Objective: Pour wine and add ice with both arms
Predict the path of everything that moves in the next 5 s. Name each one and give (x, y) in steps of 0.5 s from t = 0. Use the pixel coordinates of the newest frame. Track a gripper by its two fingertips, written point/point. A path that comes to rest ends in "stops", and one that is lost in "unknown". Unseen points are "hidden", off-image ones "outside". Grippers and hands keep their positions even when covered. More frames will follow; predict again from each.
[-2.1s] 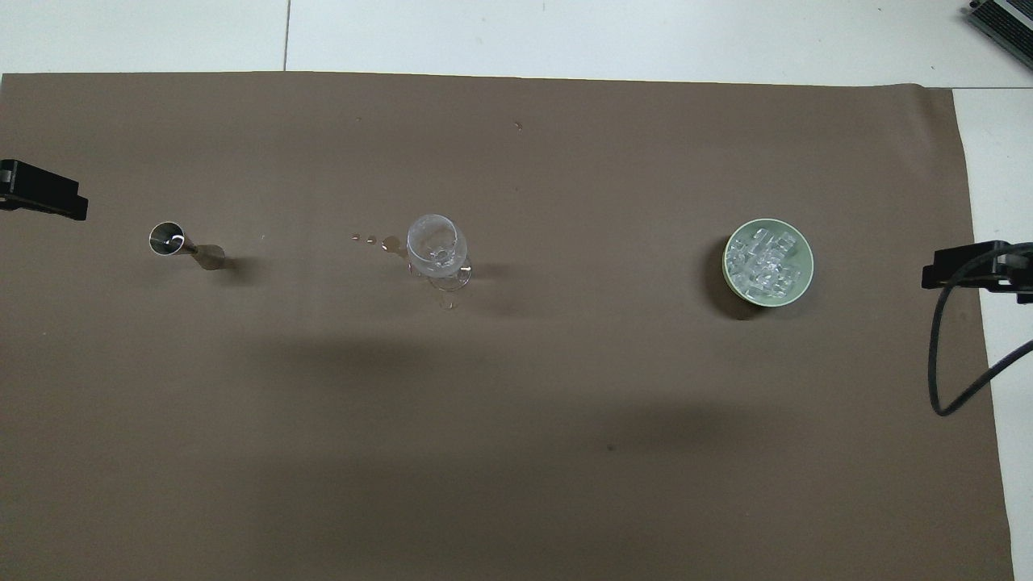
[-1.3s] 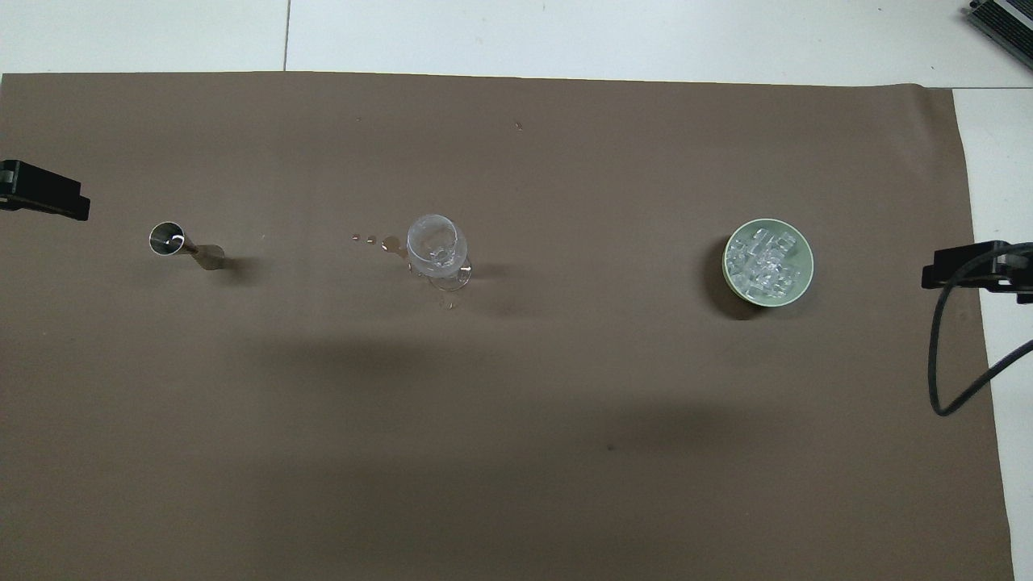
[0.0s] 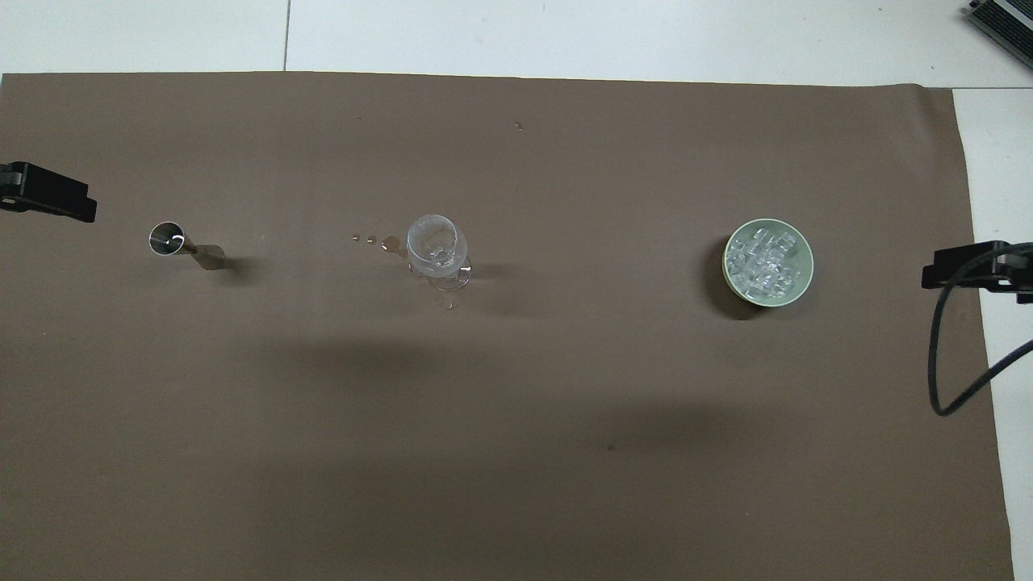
robot's left gripper: (84, 209)/outside (49, 222)/outside (18, 246)/outside (53, 265)/(46, 217) (94, 276)/(97, 224) (138, 274)/(139, 222) (170, 275)/(171, 224) (183, 264)/(184, 220) (187, 261)/(187, 223) stops

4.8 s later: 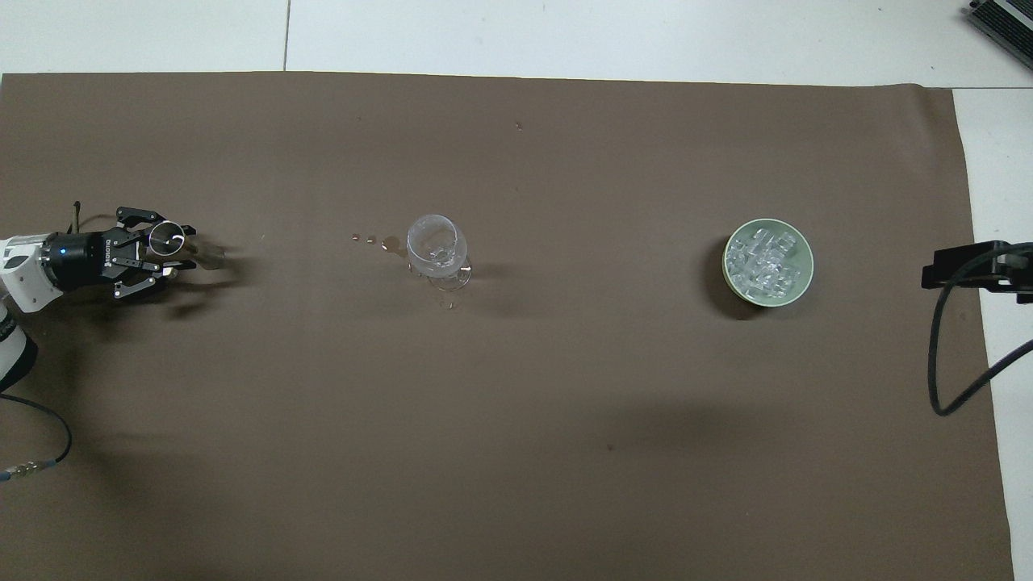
metal jigger: (184, 247) (184, 247) (184, 247) (184, 247) (185, 236) (218, 218) (287, 209) (321, 208) (325, 210) (347, 209) (369, 211)
robot's left gripper: (190, 261)/(190, 229) (191, 259)/(190, 232) (192, 257)/(191, 236) (192, 255)/(192, 239) (195, 246)/(194, 230) (219, 224)/(220, 206) (300, 217)/(303, 198) (331, 218)/(335, 200) (330, 221)/(332, 202) (349, 218)/(350, 199) (371, 224)/(372, 205)

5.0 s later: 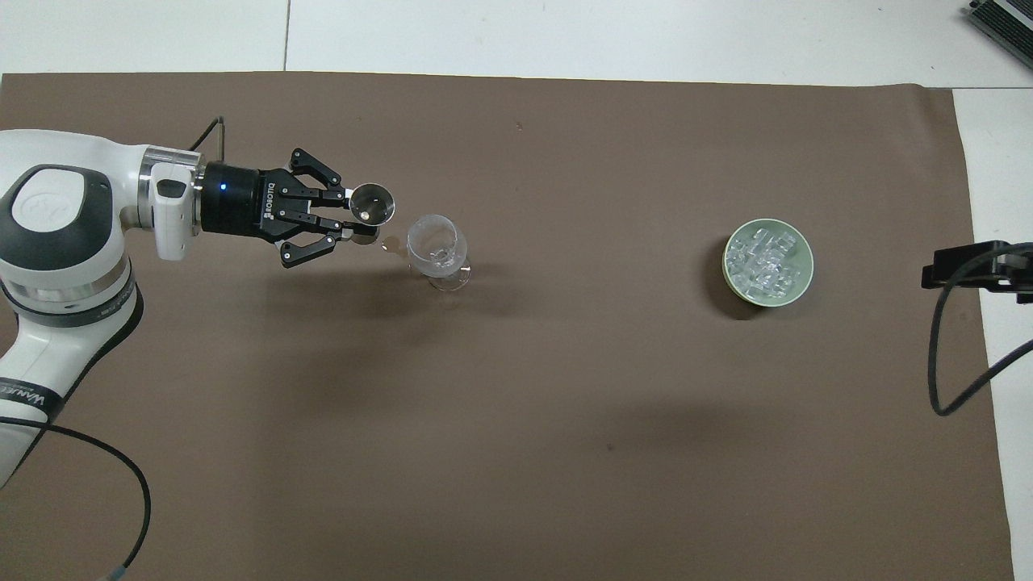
metal jigger: (370, 211) (373, 215) (378, 215) (377, 216) (378, 218) (379, 220) (385, 224) (389, 228) (398, 232) (395, 235) (391, 237)
robot's left gripper: (371, 224)/(372, 205) (372, 228)/(373, 209) (374, 228)/(374, 209) (366, 226)/(366, 208) (374, 229)/(374, 211) (371, 231)/(370, 214) (377, 234)/(376, 217) (380, 240)/(378, 223) (387, 243)/(385, 226) (381, 245)/(379, 229) (377, 247)/(374, 230)

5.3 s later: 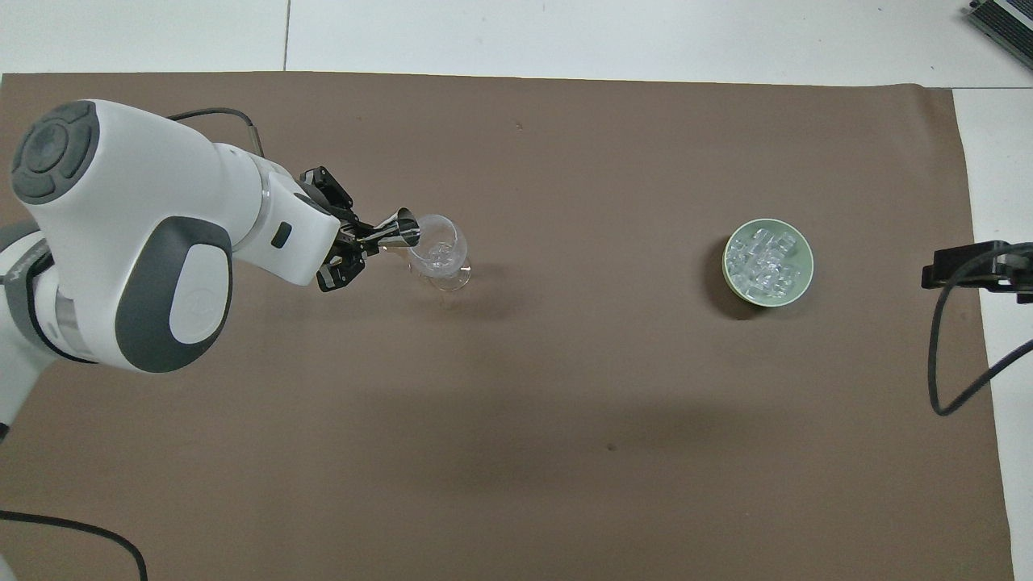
metal jigger: (386, 236) (394, 237) (395, 239) (393, 239) (398, 239) hidden hidden hidden (263, 197) (201, 224) (153, 269)
robot's left gripper: (369, 245)/(365, 229) (375, 248)/(371, 231) (372, 251)/(368, 234) (371, 252)/(366, 235) (373, 254)/(367, 238) (370, 250)/(365, 234) (372, 246)/(367, 229) (356, 238)/(351, 222) (249, 212)/(246, 196) (199, 235)/(200, 220) (163, 282)/(165, 267)

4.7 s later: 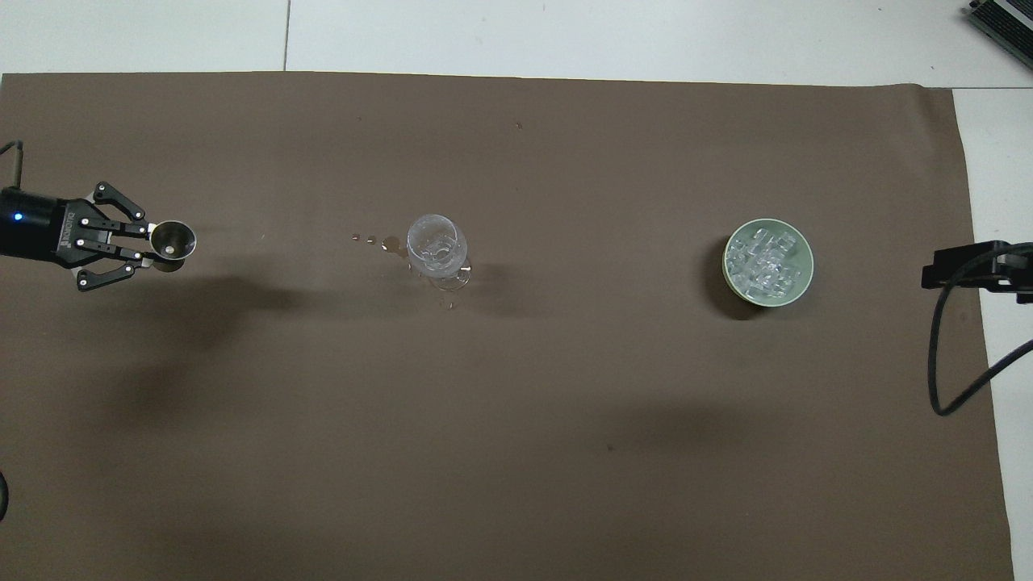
metal jigger: (171, 245) (137, 289) (123, 300) (142, 297) stops
robot's left gripper: (175, 256)/(177, 241) (154, 299)/(156, 285) (139, 306)/(140, 293) (154, 304)/(155, 290) (157, 305)/(157, 291) (157, 306)/(157, 290) (152, 318)/(153, 278) (122, 320)/(122, 271) (20, 309)/(22, 256) (49, 266)/(49, 214) (165, 231)/(114, 209)
robot's right gripper: (1019, 291)/(929, 277) (1019, 291)/(929, 277) (1019, 291)/(929, 277) (1019, 291)/(929, 277) (1019, 291)/(929, 277) (1019, 291)/(929, 277) (1017, 282)/(927, 268) (954, 254)/(874, 248) (878, 252)/(809, 258) (833, 249)/(773, 261) (804, 252)/(748, 266)

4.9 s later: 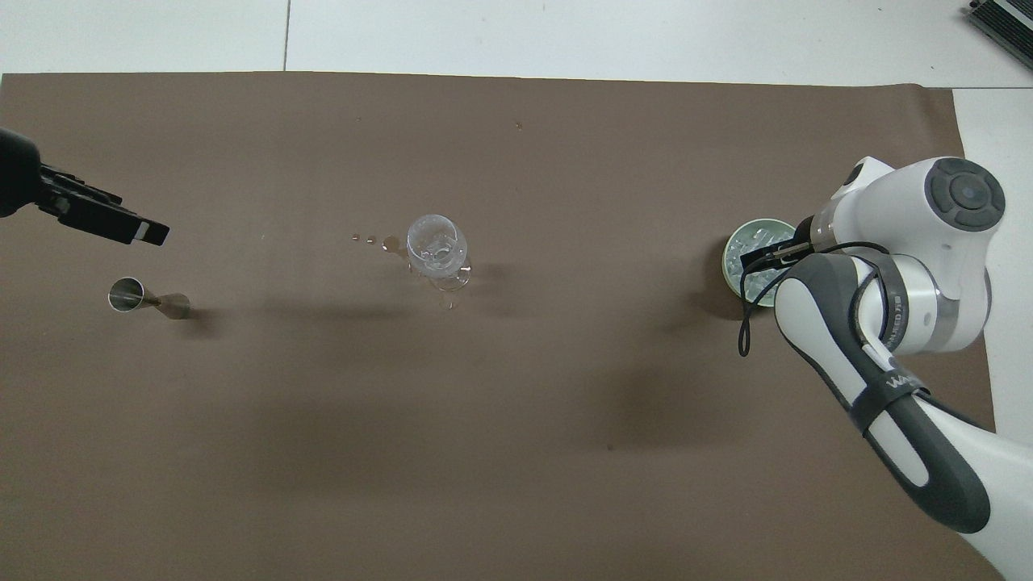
robot's left gripper: (160, 232)/(115, 206) (133, 221)/(45, 223) (95, 242)/outside (98, 253)/outside (108, 236)/(12, 241) (107, 228)/(11, 227) (96, 234)/outside (91, 234)/outside (91, 232)/outside (90, 226)/outside (96, 226)/outside
robot's right gripper: (805, 251)/(749, 264) (789, 256)/(739, 269) (781, 257)/(745, 267) (775, 259)/(749, 266) (771, 260)/(753, 265) (783, 248)/(764, 253) (802, 237)/(781, 240) (717, 243)/(693, 242) (606, 243)/(582, 238) (524, 214)/(500, 205) (463, 222)/(439, 214)

